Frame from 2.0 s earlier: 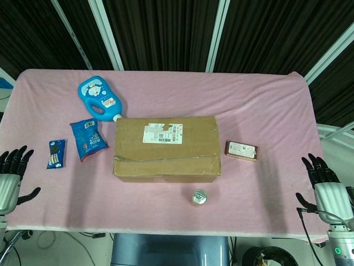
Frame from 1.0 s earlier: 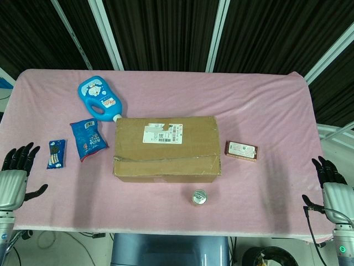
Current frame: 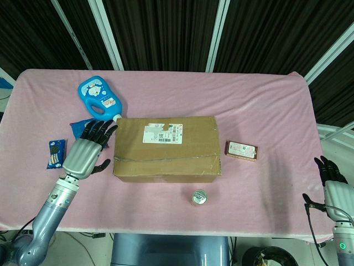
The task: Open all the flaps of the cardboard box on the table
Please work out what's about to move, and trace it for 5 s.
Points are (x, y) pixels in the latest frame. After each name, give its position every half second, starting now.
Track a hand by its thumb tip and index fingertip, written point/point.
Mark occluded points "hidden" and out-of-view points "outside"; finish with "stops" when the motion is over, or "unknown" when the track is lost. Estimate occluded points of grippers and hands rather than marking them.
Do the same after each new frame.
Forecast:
brown cardboard box: (167, 149) (167, 149) (167, 149) (168, 142) (167, 131) (167, 149) stops
left robot hand: (110, 160)/(117, 126) (122, 163)/(132, 130) (131, 145)/(143, 112) (125, 109)/(137, 78) (119, 87)/(129, 54) (106, 113)/(110, 72) (60, 161)/(54, 121) (42, 181)/(32, 143) stops
right robot hand: (304, 194)/(315, 158) (304, 194)/(315, 158) (304, 194)/(316, 158) (305, 194)/(318, 158) (304, 194)/(316, 159) (305, 194)/(318, 158) (298, 187)/(307, 151) (267, 164)/(262, 135) (226, 143)/(213, 122) (210, 136)/(197, 118) (204, 137)/(193, 118)

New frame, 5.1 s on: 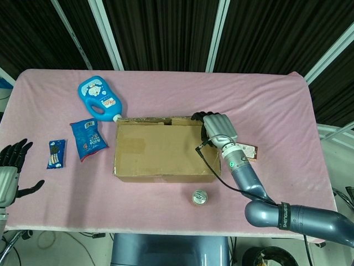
brown cardboard box: (167, 149) (167, 149) (167, 149) (167, 149) (166, 150) (165, 150) (165, 151) (168, 174) (168, 170) stops
left robot hand: (44, 181)/(32, 142) (44, 181)/(32, 142) (44, 180)/(32, 142) (45, 181)/(33, 142) (46, 181)/(34, 142) (46, 181)/(35, 143) (47, 181)/(36, 143) (47, 181)/(36, 143) (46, 181)/(36, 142) (50, 178)/(45, 141) (75, 150)/(93, 127)
right robot hand: (204, 137)/(192, 119) (204, 137)/(193, 120) (202, 138)/(191, 121) (197, 138)/(185, 121) (194, 139)/(181, 120) (199, 151)/(184, 130) (199, 167)/(181, 147) (209, 183)/(189, 165) (222, 164)/(213, 135) (289, 170)/(303, 129) (298, 176)/(309, 142)

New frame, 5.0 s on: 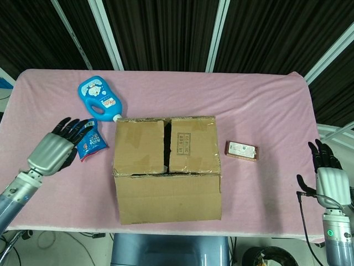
brown cardboard box: (168, 170) (168, 170) (168, 170) (168, 170) (168, 170) (168, 170) (167, 169) (166, 168) (159, 166) (161, 168) (161, 169)
left robot hand: (75, 150)/(93, 127) (124, 149)/(143, 132) (166, 154)/(179, 145) (171, 156)/(186, 151) (167, 157)/(180, 153) (163, 156)/(175, 150) (155, 150)/(169, 142) (137, 143)/(152, 135) (105, 140)/(119, 131) (69, 141)/(83, 128) (48, 157)/(54, 131)

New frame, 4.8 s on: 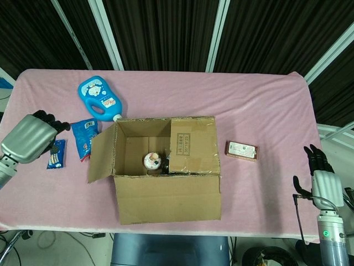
left robot hand: (53, 144)/(69, 127) (40, 176)/(31, 137) (33, 182)/(21, 144) (35, 181)/(23, 144) (35, 180)/(23, 143) (35, 180)/(23, 142) (36, 180)/(24, 142) (37, 180)/(25, 143) stops
right robot hand: (295, 177)/(305, 147) (290, 181)/(301, 145) (256, 163)/(252, 129) (193, 160)/(186, 142) (161, 158)/(152, 150) (162, 158)/(153, 149) (166, 158)/(160, 150) (169, 159)/(165, 149) (174, 156)/(169, 141) (187, 146)/(181, 133) (204, 138)/(196, 127)

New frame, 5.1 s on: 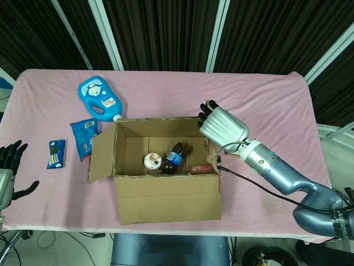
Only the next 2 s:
brown cardboard box: (162, 167) (164, 167) (168, 166) (169, 166) (164, 168)
right robot hand: (207, 137)/(199, 125) (217, 135)/(207, 121) (236, 133)/(225, 118) (256, 135)/(245, 120) (268, 139)/(255, 124)

